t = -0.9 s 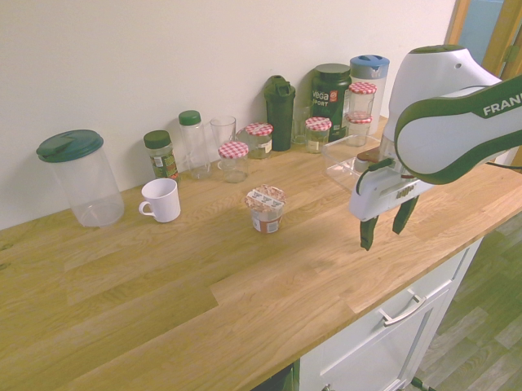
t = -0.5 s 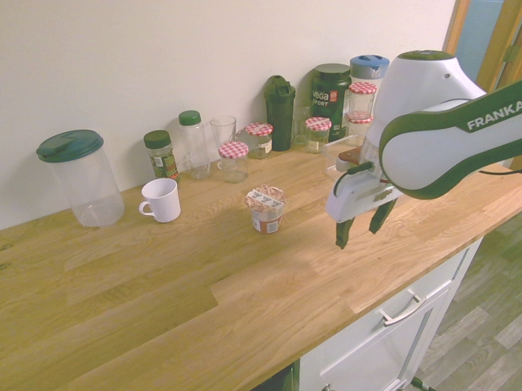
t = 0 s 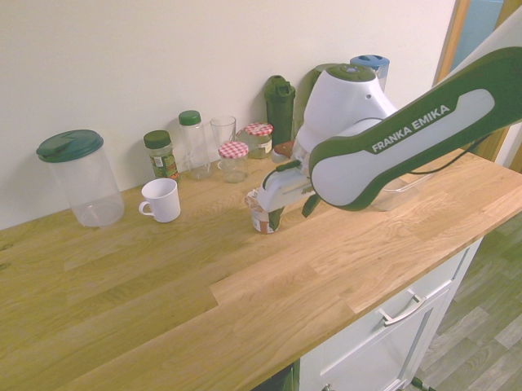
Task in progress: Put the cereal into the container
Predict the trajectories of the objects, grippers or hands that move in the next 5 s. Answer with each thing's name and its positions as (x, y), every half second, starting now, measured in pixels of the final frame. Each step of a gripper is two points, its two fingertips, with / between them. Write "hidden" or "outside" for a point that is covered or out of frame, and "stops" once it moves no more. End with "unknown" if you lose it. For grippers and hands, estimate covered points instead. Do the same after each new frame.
small orange and white cereal cup: (266, 209) (266, 209) (262, 209) (258, 207) (254, 207) (256, 202) (290, 166) (342, 145) (371, 144) (373, 162) (369, 168)
robot gripper: (273, 231)/(305, 217) (259, 231)/(289, 217) (250, 228)/(279, 215) (244, 221)/(272, 207) (243, 224)/(267, 209) (246, 217)/(268, 204) (281, 178)/(305, 168) (334, 156)/(360, 149) (362, 154)/(387, 148) (363, 171)/(387, 164) (361, 176)/(385, 169)

